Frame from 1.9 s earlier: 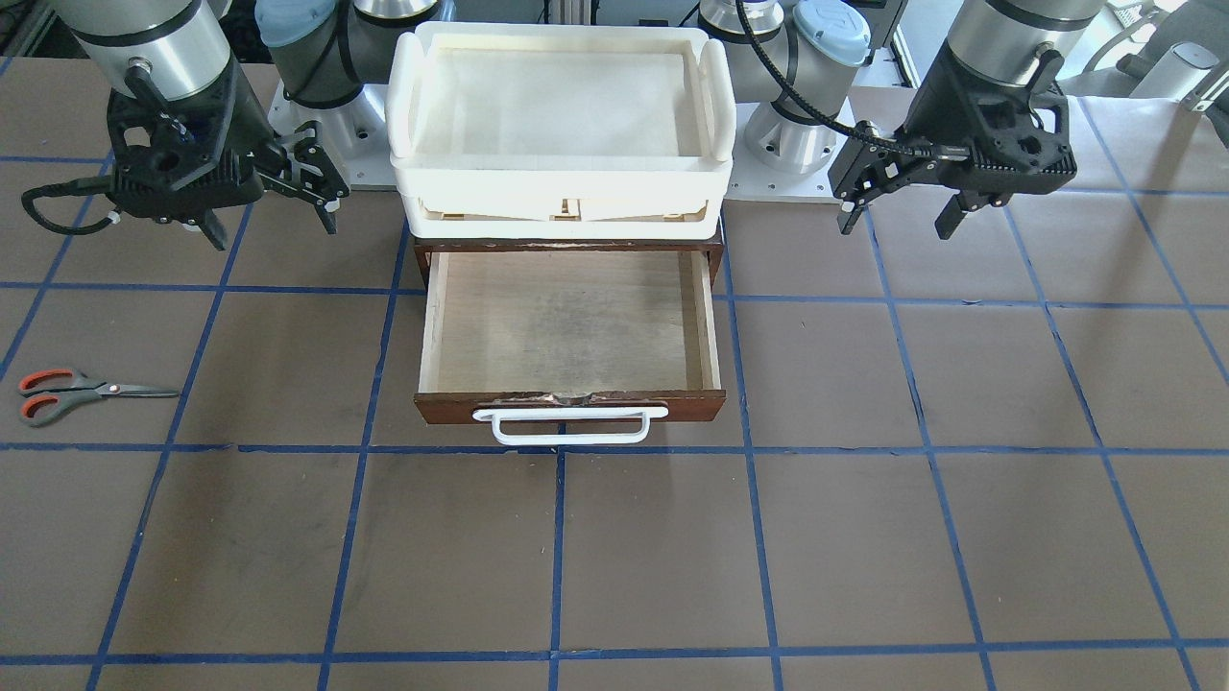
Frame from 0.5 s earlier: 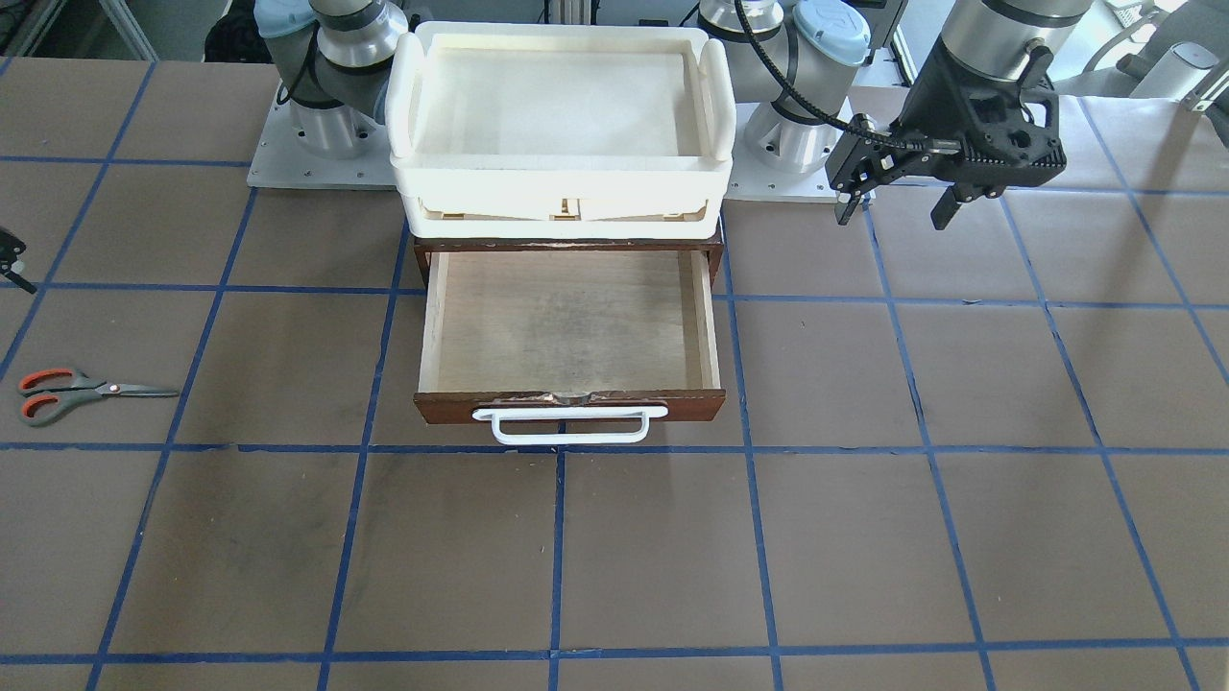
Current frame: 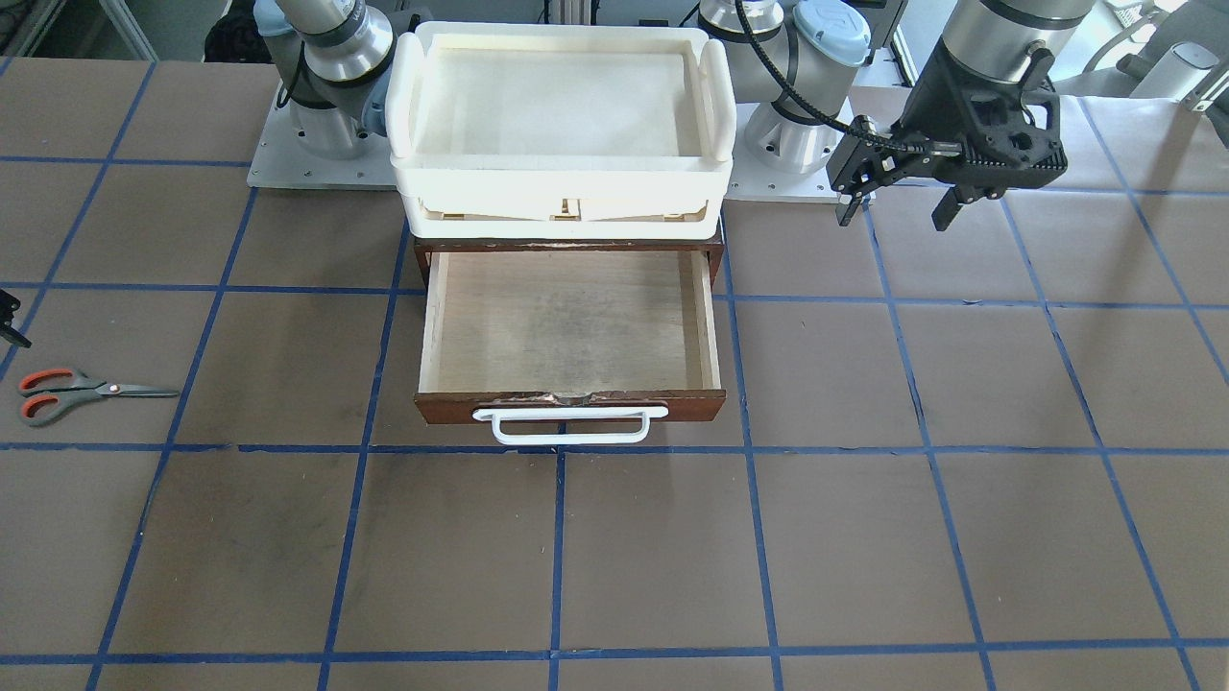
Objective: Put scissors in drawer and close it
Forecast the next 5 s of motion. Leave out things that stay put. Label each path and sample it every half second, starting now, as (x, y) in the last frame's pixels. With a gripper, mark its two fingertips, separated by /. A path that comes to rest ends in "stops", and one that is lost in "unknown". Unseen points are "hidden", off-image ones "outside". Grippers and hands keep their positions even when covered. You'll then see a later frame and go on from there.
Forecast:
robot's right gripper: (22, 350)/outside (60, 361)/(17, 423) (83, 361)/(48, 423) (93, 362)/(62, 424) (105, 360)/(78, 421) (109, 362)/(81, 422) (110, 364)/(81, 423) (107, 365)/(81, 419) (102, 375)/(85, 411) stops

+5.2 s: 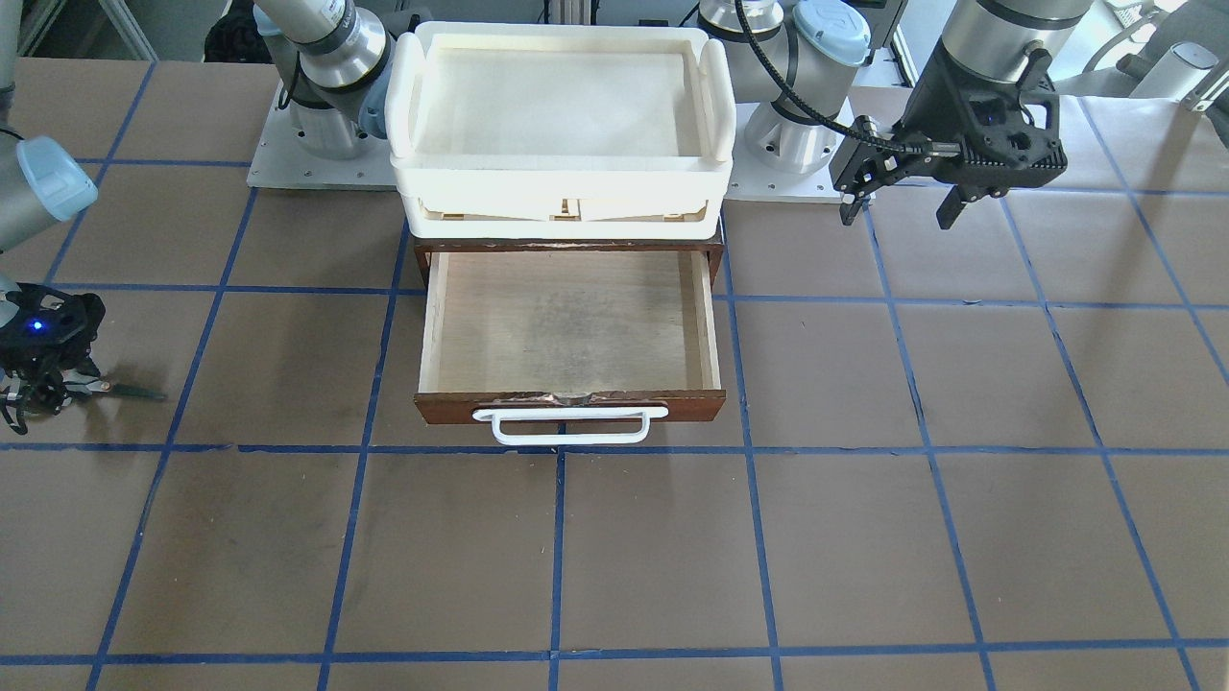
orange-handled scissors: (73, 388) (62, 377) (51, 367) (95, 354) (288, 337) (438, 321) (501, 325) (551, 331) (559, 336) (568, 342) (570, 346)
robot's right gripper: (93, 379)/(80, 403) (43, 372)/(28, 397) outside (98, 343)/(79, 374) (314, 328)/(300, 357) (446, 313)/(439, 341) (532, 310)/(528, 337) (556, 322)/(552, 350) (571, 325)/(567, 352) (575, 332)/(572, 359) (573, 335)/(570, 362)

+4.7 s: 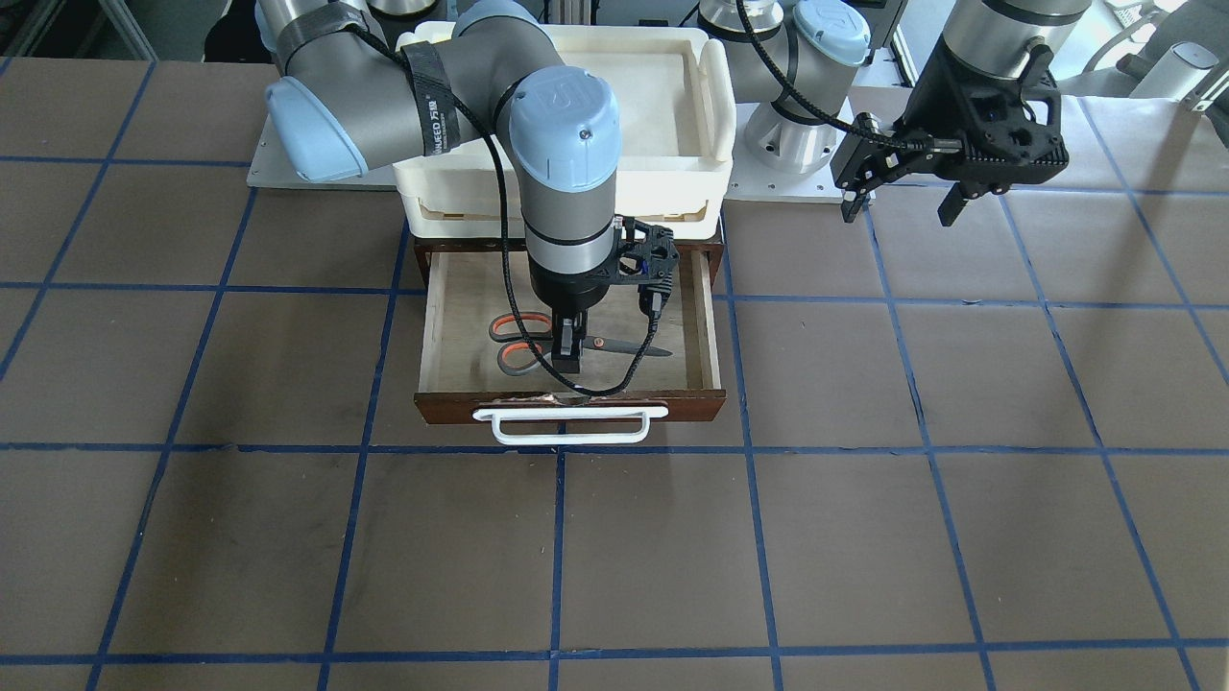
robot's left gripper: (943, 211)/(853, 210) (942, 209)/(852, 209) (944, 205)/(853, 204) (944, 192)/(853, 192) (943, 192)/(852, 191) (943, 191)/(852, 191) (943, 191)/(852, 191) (944, 191)/(853, 191) (950, 202)/(859, 203) (949, 221)/(859, 223) (932, 269)/(843, 275)
robot's right gripper: (575, 334)/(572, 360) (574, 336)/(571, 363) (575, 339)/(572, 366) (579, 342)/(575, 368) (584, 342)/(580, 368) (584, 343)/(580, 369) (591, 326)/(585, 375) (588, 301)/(579, 366) (538, 290)/(515, 360) (427, 244)/(347, 298) (375, 208)/(269, 227)

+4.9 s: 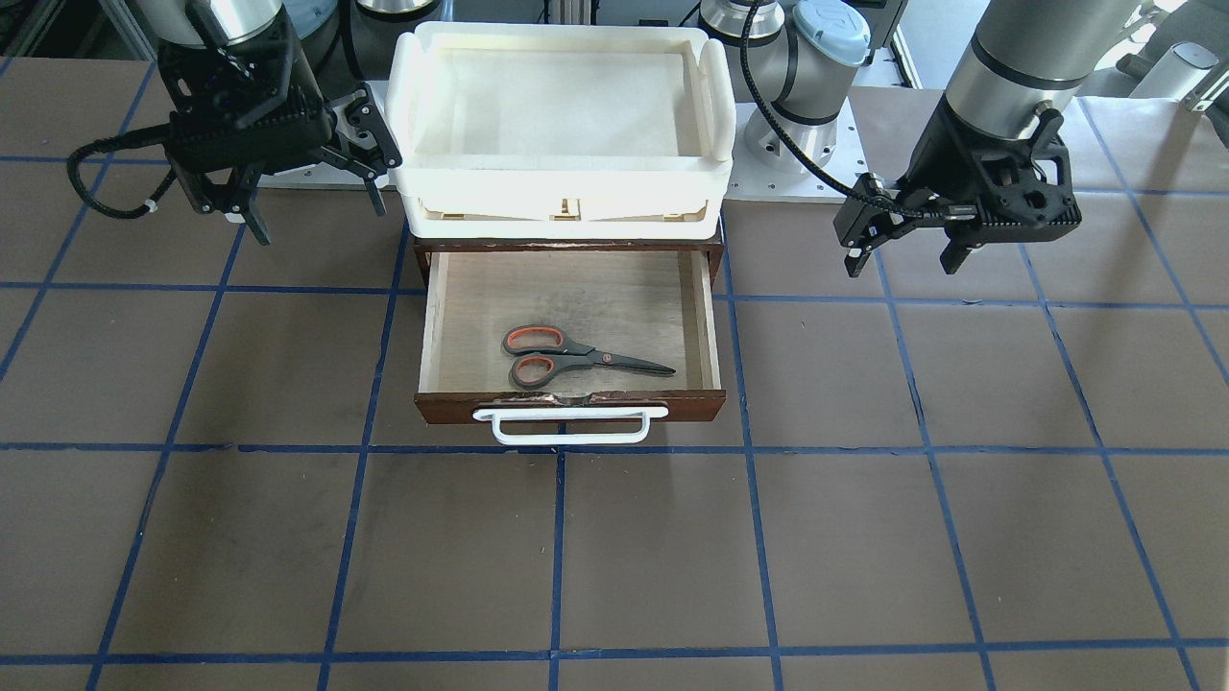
orange-handled scissors: (580, 357) (580, 357) (580, 357) (580, 357) (580, 357) (580, 357) (580, 356) (580, 353) (580, 350) (580, 342) (580, 332)
wooden drawer with white handle: (568, 342) (568, 342) (568, 342) (568, 342) (568, 342) (568, 342) (569, 340) (570, 337) (570, 335) (570, 327) (570, 317)
robot's left gripper: (940, 262)/(851, 268) (870, 321)/(781, 327) (810, 392)/(725, 398) (757, 426)/(677, 432) (711, 444)/(636, 448) (691, 453)/(618, 462) (677, 448)/(606, 463) (675, 432)/(605, 447) (674, 420)/(603, 435) (673, 405)/(602, 419) (677, 388)/(606, 403)
robot's right gripper: (377, 211)/(272, 235) (333, 205)/(225, 213) (287, 202)/(181, 205) stops

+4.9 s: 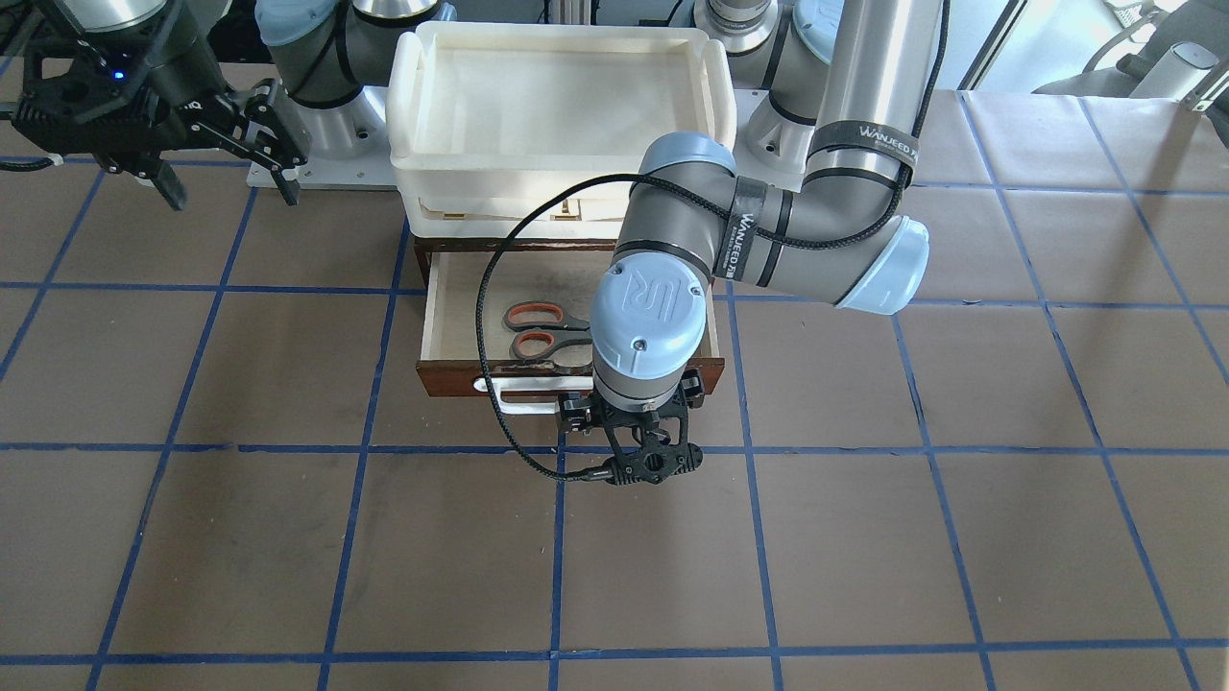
orange-handled scissors: (580, 334) (580, 321) (580, 307) (580, 298) hidden hidden hidden hidden hidden hidden hidden
wooden drawer with white handle: (570, 319) (571, 308) (572, 298) (572, 286) (570, 274) (569, 261) (568, 252) stops
robot's left gripper: (677, 390)/(605, 405) (681, 375)/(610, 390) (683, 359)/(612, 374) (684, 339)/(614, 354) (673, 317)/(603, 330) (670, 301)/(601, 312) (670, 292)/(601, 303) (668, 285)/(600, 296) stops

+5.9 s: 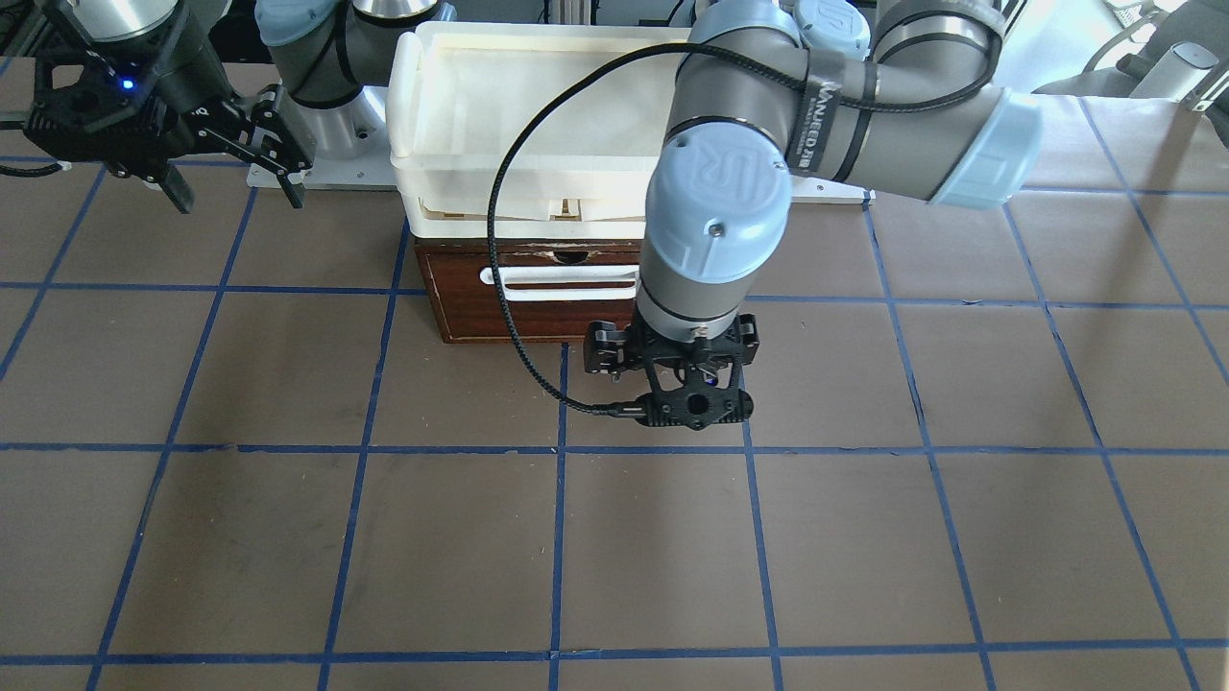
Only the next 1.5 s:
robot's left gripper: (709, 353)/(627, 360) (860, 360)/(766, 373) (936, 316)/(840, 327) (941, 270)/(847, 280)

